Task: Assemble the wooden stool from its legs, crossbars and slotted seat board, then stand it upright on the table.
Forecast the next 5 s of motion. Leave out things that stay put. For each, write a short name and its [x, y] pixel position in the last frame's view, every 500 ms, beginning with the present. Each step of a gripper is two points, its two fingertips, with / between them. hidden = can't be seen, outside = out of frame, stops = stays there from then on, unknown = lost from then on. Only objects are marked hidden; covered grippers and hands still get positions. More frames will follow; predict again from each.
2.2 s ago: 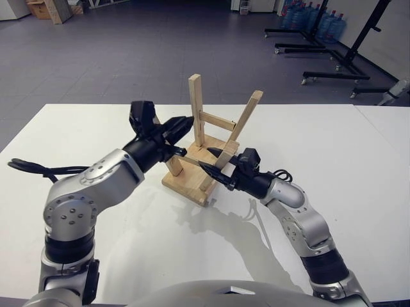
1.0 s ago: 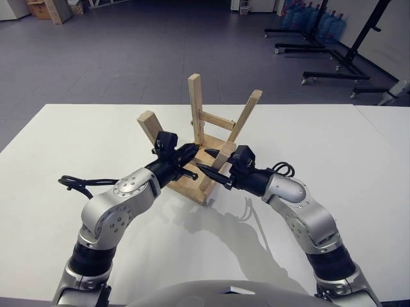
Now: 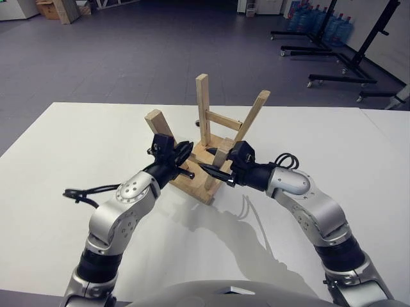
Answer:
wooden stool: [206, 146] [203, 147] [199, 147] [197, 147] [195, 146] [196, 146] [196, 146] [184, 142] [168, 137] [171, 136] [177, 136]
left gripper: [193, 143]/[189, 141] [173, 111]/[168, 110] [153, 80]/[147, 80] [114, 45]/[107, 46] [90, 41]/[77, 40] [170, 170]/[143, 158] [205, 199]/[173, 179] [179, 195]/[145, 180] [139, 189]/[105, 182] [138, 169]/[109, 156] [140, 156]/[116, 138]
right gripper: [199, 164]/[206, 149] [200, 166]/[206, 150] [201, 168]/[206, 151] [223, 173]/[233, 155] [254, 173]/[270, 156] [261, 145]/[283, 133] [255, 136]/[276, 124] [248, 138]/[268, 126] [242, 143]/[261, 129] [233, 145]/[253, 134] [221, 148]/[243, 137]

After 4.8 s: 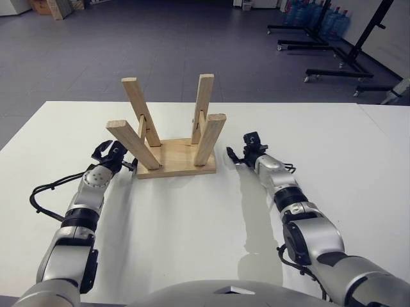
wooden stool: [172, 136] [197, 148] [224, 165] [222, 163] [222, 163] [222, 163] [220, 164] [217, 165] [214, 164] [211, 164] [209, 163]
left gripper: [137, 157]/[112, 140] [156, 165]/[132, 146] [165, 178]/[140, 160] [149, 183]/[130, 159] [163, 195]/[160, 155] [183, 187]/[176, 160] [188, 177]/[183, 160] [188, 156]/[185, 146] [188, 129]/[183, 124] [174, 110]/[167, 112] [140, 103]/[133, 113]
right gripper: [227, 147]/[249, 137] [237, 166]/[259, 152] [266, 187]/[288, 167] [270, 180]/[283, 155] [271, 188]/[268, 155] [261, 184]/[263, 164] [260, 181]/[265, 167] [255, 167]/[261, 157] [250, 143]/[256, 140] [251, 127]/[256, 130] [264, 122]/[266, 129]

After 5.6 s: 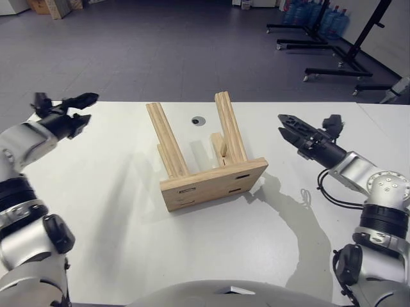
wooden stool: [207, 162] [207, 162] [207, 162] [208, 163] [211, 163] [212, 158] [212, 153] [212, 139] [209, 117] [207, 112] [209, 104]
left gripper: [99, 95]/[91, 115] [130, 134]/[119, 138] [161, 172]/[148, 160] [184, 201]/[171, 179] [179, 193]/[171, 181] [177, 183]/[170, 173] [175, 174]/[169, 165] [172, 148]/[165, 146] [167, 103]/[163, 108] [165, 84]/[163, 103] [162, 79]/[161, 103]
right gripper: [278, 115]/[278, 128] [265, 140]/[268, 141] [251, 166]/[259, 154] [242, 188]/[251, 168] [245, 193]/[250, 181] [248, 181]/[254, 171] [252, 168]/[257, 160] [255, 144]/[260, 141] [248, 101]/[253, 107] [246, 84]/[248, 103] [248, 54]/[247, 87]

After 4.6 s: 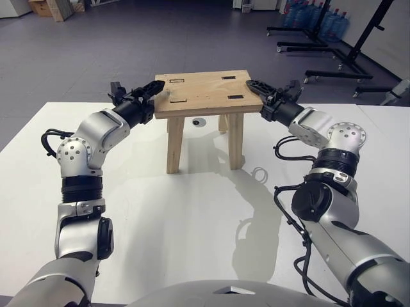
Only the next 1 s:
wooden stool: [207, 112] [210, 102] [208, 109]
left gripper: [165, 82]/[163, 104] [161, 78]/[161, 103] [165, 73]/[163, 100]
right gripper: [246, 82]/[247, 104] [249, 47]/[247, 82] [236, 74]/[236, 105]

